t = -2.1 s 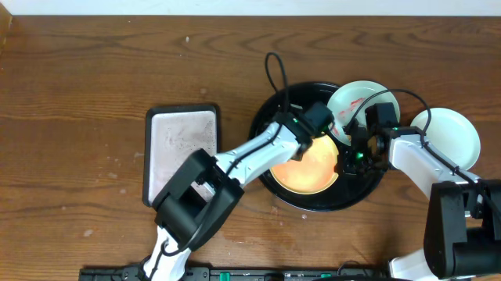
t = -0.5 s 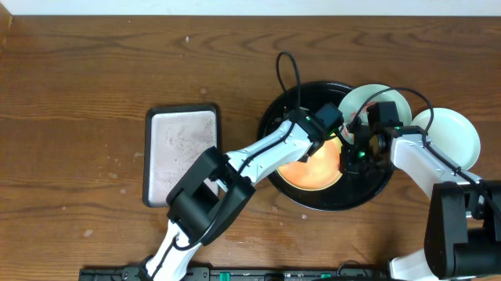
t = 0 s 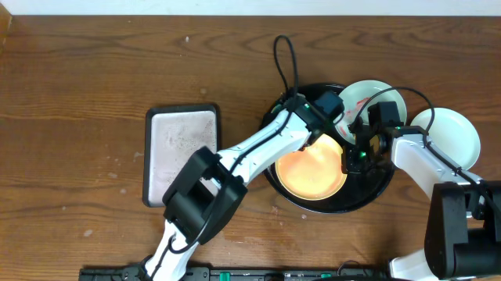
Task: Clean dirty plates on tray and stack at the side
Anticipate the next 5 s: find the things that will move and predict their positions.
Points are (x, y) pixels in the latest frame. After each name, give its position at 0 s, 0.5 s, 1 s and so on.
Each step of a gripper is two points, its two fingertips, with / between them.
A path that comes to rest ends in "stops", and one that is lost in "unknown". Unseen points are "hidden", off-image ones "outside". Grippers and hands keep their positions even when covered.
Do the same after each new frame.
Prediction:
yellow plate: (311, 165) (312, 166) (312, 166) (310, 166) (310, 166) (311, 166) (317, 159) (326, 146) stops
green and yellow sponge: hidden (309, 167) (314, 173) (285, 158) (246, 157) (206, 157) (192, 167) stops
robot's left gripper: (273, 133)/(275, 133) (306, 162)/(308, 162) (311, 173)/(313, 174) (277, 157)/(279, 158) (230, 138)/(232, 138) (180, 151)/(182, 150) (167, 151)/(185, 146) (152, 163)/(179, 155) (144, 167)/(180, 156) stops
robot's right gripper: (345, 169)/(345, 169) (345, 169)/(345, 169) (345, 169)/(345, 169) (344, 170)/(344, 170) (344, 169)/(344, 169) (343, 167)/(343, 167) (352, 150)/(352, 150) (362, 140)/(362, 140) (346, 144)/(346, 144) (350, 142)/(350, 142) (350, 142)/(350, 142)

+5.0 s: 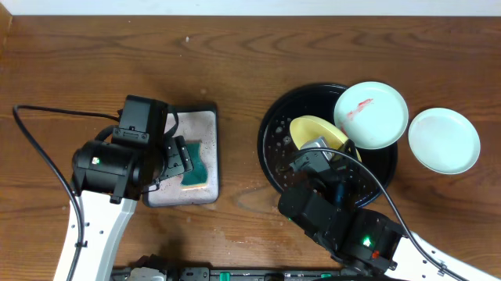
yellow plate: (325, 143) (325, 143) (325, 143) (323, 142) (315, 144) (355, 140) (449, 132) (445, 139) stops
mint green plate: (371, 115) (371, 115) (371, 115) (371, 115) (371, 115) (371, 115) (371, 115) (371, 115) (371, 115) (367, 118) (359, 125)
robot's right gripper: (350, 142)/(350, 142) (350, 142)/(350, 142) (350, 142)/(350, 142) (350, 142)/(350, 142) (336, 148)/(336, 148) (411, 135)/(411, 135) (475, 159)/(475, 159) (466, 143)/(473, 156) (403, 101)/(422, 105) (405, 114)/(412, 115) (394, 127)/(394, 127)

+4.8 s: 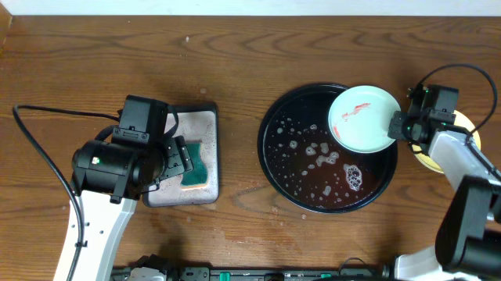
mint green plate: (365, 119) (336, 145) (322, 159) (323, 159) (323, 159) (323, 159) (324, 160) (324, 161) (317, 169) (318, 173) (322, 172)
robot's left gripper: (143, 167)/(180, 156) (143, 167)/(180, 156) (144, 165)/(181, 154) (162, 165)/(192, 156) (194, 167)/(195, 166) (182, 169)/(198, 165) (181, 168)/(199, 164) (179, 170)/(201, 164) (179, 169)/(201, 164) (180, 168)/(202, 163) (191, 177)/(193, 176)
robot's right gripper: (400, 124)/(400, 124) (361, 152)/(361, 152) (350, 153)/(360, 154) (334, 155)/(344, 153) (344, 172)/(355, 173) (339, 179)/(351, 182) (333, 175)/(340, 177) (345, 180)/(357, 184) (345, 181)/(345, 181) (354, 172)/(354, 172) (353, 164)/(360, 166)

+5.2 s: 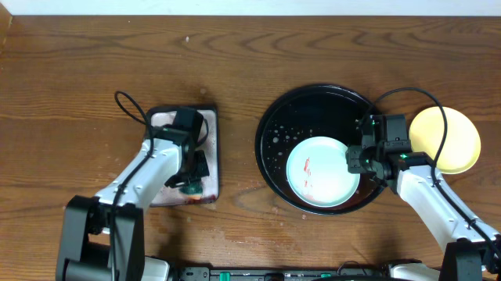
mint green plate: (323, 172) (315, 168) (306, 167) (306, 169) (306, 169) (304, 169) (304, 168) (305, 170) (304, 169) (302, 165) (307, 168)
green and yellow sponge: (192, 175) (196, 155) (264, 148) (290, 169) (316, 169) (287, 165) (302, 166) (316, 179) (292, 174) (289, 157) (316, 180)
robot's left gripper: (189, 179)/(191, 179) (195, 154)/(197, 153) (278, 145)/(280, 146) (289, 168)/(291, 169) (317, 168)/(319, 168) (275, 164)/(278, 165) (312, 159)/(314, 159) (320, 184)/(322, 184) (280, 174)/(282, 174) (284, 147)/(287, 147) (317, 179)/(319, 179)
robot's right gripper: (348, 154)/(362, 154) (348, 163)/(348, 163) (339, 168)/(339, 168) (339, 169)/(339, 169) (339, 169)/(339, 169) (337, 172)/(337, 172) (337, 172)/(337, 172) (338, 172)/(338, 172) (338, 172)/(338, 172) (336, 171)/(336, 171) (341, 170)/(341, 170)

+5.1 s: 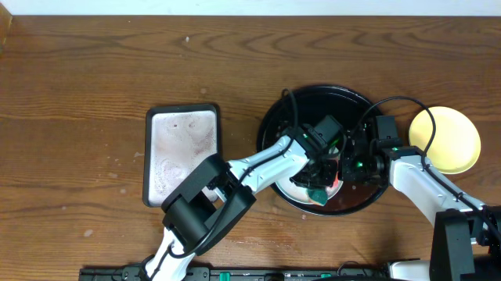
mint green plate: (308, 169) (308, 169) (308, 169) (309, 170) (318, 163) (325, 150) (318, 147) (322, 146) (326, 144) (329, 144) (333, 143)
green and yellow sponge: (322, 184) (299, 175) (255, 167) (206, 158) (180, 159) (186, 168) stops
robot's left gripper: (322, 186)/(325, 186) (305, 183)/(308, 183) (273, 148)/(276, 148) (187, 128)/(189, 128) (168, 152)/(183, 147) (151, 155)/(178, 145) (143, 165)/(178, 152) stops
robot's right gripper: (341, 170)/(341, 170) (341, 170)/(341, 170) (340, 171)/(340, 171) (340, 168)/(340, 168) (359, 161)/(359, 161) (364, 147)/(364, 147) (352, 143)/(352, 143) (352, 144)/(352, 144) (354, 143)/(354, 143) (359, 143)/(359, 143) (360, 143)/(360, 143)

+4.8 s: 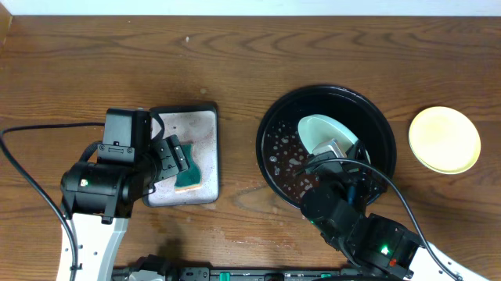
mint green plate: (333, 143) (333, 143) (328, 146) (382, 138) (435, 130) (446, 136) stops
robot's right gripper: (360, 143)/(360, 143) (360, 143)/(360, 143) (360, 144)/(360, 144) (367, 136)/(367, 136) (468, 152)/(468, 152) (461, 143)/(466, 155) (353, 139)/(379, 134) (338, 154)/(368, 138) (361, 161)/(404, 151) (362, 162)/(403, 157) (363, 162)/(404, 158)

